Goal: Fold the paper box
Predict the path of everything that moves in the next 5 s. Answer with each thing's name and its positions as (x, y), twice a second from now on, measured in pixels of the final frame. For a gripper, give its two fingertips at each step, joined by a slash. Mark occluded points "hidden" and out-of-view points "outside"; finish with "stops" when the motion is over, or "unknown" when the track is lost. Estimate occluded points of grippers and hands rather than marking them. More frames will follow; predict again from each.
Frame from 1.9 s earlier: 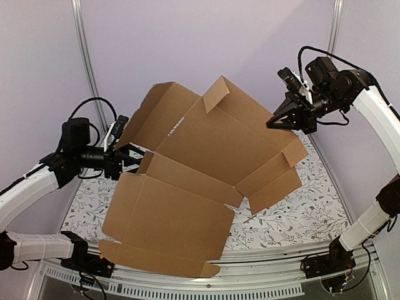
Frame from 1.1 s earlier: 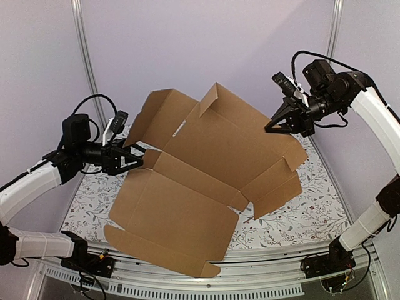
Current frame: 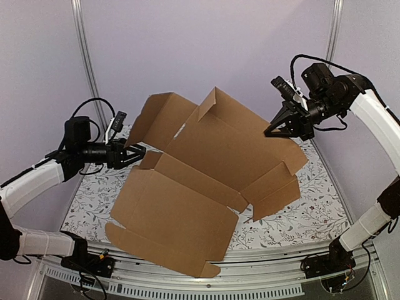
brown cardboard box: (200, 181) (199, 182) (200, 181) (202, 181) (203, 180) (204, 176) (201, 163) (199, 159) (208, 185) (209, 190) (210, 193)
robot's left gripper: (146, 151)/(145, 155) (156, 159)/(155, 162) (159, 160)/(156, 163) (165, 160)/(163, 162) (165, 161)/(163, 163) (164, 159)/(162, 161) (156, 142)/(156, 146) (121, 124)/(129, 130) (157, 145)/(168, 149) (179, 158)/(192, 162) (190, 164)/(202, 168)
robot's right gripper: (265, 134)/(265, 134) (263, 134)/(262, 134) (262, 133)/(262, 132) (261, 134)/(261, 134) (264, 131)/(263, 130) (263, 125)/(263, 125) (261, 104)/(261, 104) (254, 95)/(254, 95) (252, 133)/(252, 134) (260, 145)/(260, 146) (262, 148)/(262, 149)

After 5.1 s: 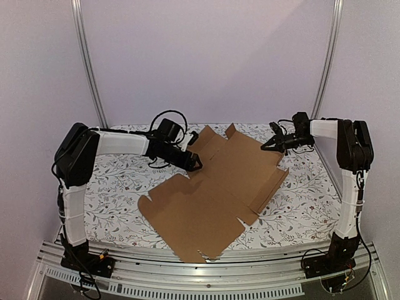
robot's left gripper: (189, 163)/(201, 167) (189, 162)/(201, 168) (184, 161)/(198, 168) (198, 170)/(206, 174) (186, 155)/(199, 161) (192, 166)/(204, 170) (197, 171)/(207, 174) (200, 177)/(211, 181) (201, 177)/(211, 182) (201, 177)/(212, 182) (204, 178)/(214, 182)
robot's right gripper: (262, 149)/(262, 149) (262, 149)/(262, 149) (262, 149)/(262, 149) (262, 149)/(262, 149) (262, 149)/(262, 149) (262, 150)/(262, 150) (261, 150)/(261, 150) (261, 150)/(262, 150) (269, 145)/(271, 150) (274, 182)/(276, 168) (266, 224)/(258, 206)

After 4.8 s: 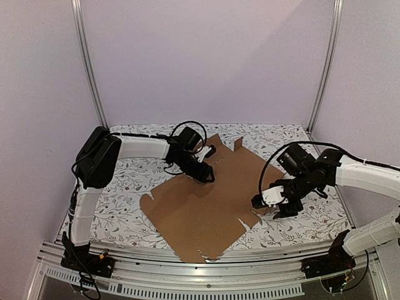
brown cardboard box: (211, 197) (212, 197) (212, 197) (212, 197) (213, 197) (213, 197) (213, 197) (213, 197) (214, 197) (213, 196) (215, 185)
robot's left gripper: (203, 178)/(213, 182) (204, 178)/(214, 182) (204, 178)/(214, 182) (204, 178)/(214, 182) (205, 178)/(214, 182) (205, 179)/(215, 182) (204, 178)/(214, 182) (199, 127)/(213, 132) (192, 147)/(204, 150) (204, 153)/(204, 153) (201, 128)/(201, 129)
robot's right gripper: (274, 218)/(269, 199) (259, 228)/(250, 212) (255, 225)/(248, 212) (249, 214)/(244, 203) (240, 211)/(235, 200) (239, 207)/(235, 194) (243, 201)/(240, 187) (275, 143)/(283, 133) (280, 158)/(289, 152) (283, 160)/(292, 154) (277, 148)/(284, 145)

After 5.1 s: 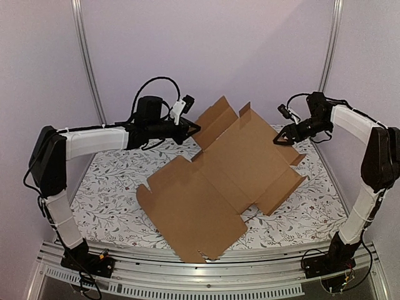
brown cardboard box: (216, 182) (213, 183) (212, 183) (213, 183) (217, 183) (220, 182) (222, 189) (225, 203) (227, 216) (229, 218) (229, 222)
robot's left gripper: (200, 129)/(200, 129) (197, 135)/(197, 135) (196, 136)/(196, 136) (196, 135)/(196, 135) (196, 134)/(196, 134) (192, 133)/(198, 137) (147, 144)/(158, 146) (137, 168)/(148, 169) (169, 174)/(176, 178) (173, 177)/(180, 183) (181, 191)/(190, 200)
robot's right gripper: (276, 141)/(282, 140) (274, 139)/(275, 139) (268, 141)/(272, 140) (268, 137)/(272, 136) (268, 139)/(271, 139) (266, 142)/(267, 141) (246, 144)/(246, 144) (239, 156)/(239, 155) (236, 159)/(236, 158) (235, 161)/(235, 160) (235, 166)/(235, 165)

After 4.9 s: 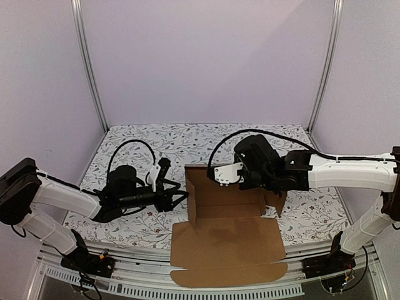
brown cardboard box: (229, 222) (229, 223) (229, 223) (227, 224) (227, 225) (226, 225) (224, 224) (224, 223) (222, 220) (216, 217) (209, 214)
robot's left gripper: (181, 186)/(188, 194) (179, 191)/(189, 202) (181, 189)/(193, 199) (181, 185)/(194, 193) (186, 182)/(202, 192) (193, 180)/(202, 187) (193, 179)/(200, 183) (192, 177)/(199, 181) (193, 176)/(199, 180) (197, 174)/(207, 180) (201, 172)/(210, 178)
robot's right gripper: (235, 166)/(235, 165) (235, 166)/(235, 165) (236, 169)/(236, 169) (240, 173)/(240, 173) (242, 175)/(242, 174) (242, 177)/(242, 174) (241, 183)/(240, 175) (235, 189)/(234, 169) (246, 154)/(252, 140) (239, 176)/(242, 171) (236, 177)/(238, 174)

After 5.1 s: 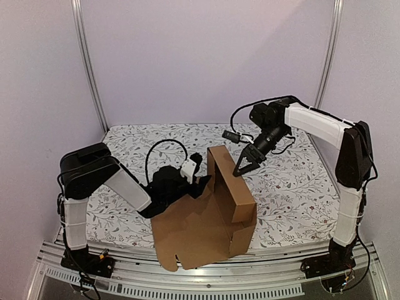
brown cardboard box: (208, 214) (195, 208) (196, 208) (197, 211) (205, 210) (227, 216) (227, 216) (227, 216) (214, 221) (211, 222) (211, 222)
robot's left gripper: (199, 168)/(210, 176) (202, 162)/(212, 170) (206, 169)/(214, 176) (215, 180)/(223, 187) (211, 178)/(223, 185) (204, 177)/(216, 185) (201, 195)/(210, 203) (194, 181)/(204, 189) (183, 180)/(194, 187) (181, 183)/(192, 191) (194, 210)/(203, 218)
robot's right gripper: (235, 175)/(236, 172) (230, 174)/(231, 170) (230, 164)/(234, 161) (218, 153)/(222, 151) (229, 139)/(234, 137) (266, 148)/(276, 146) (294, 185)/(305, 190) (291, 198)/(301, 203) (284, 207)/(285, 207) (276, 164)/(280, 165) (280, 196)/(287, 201)

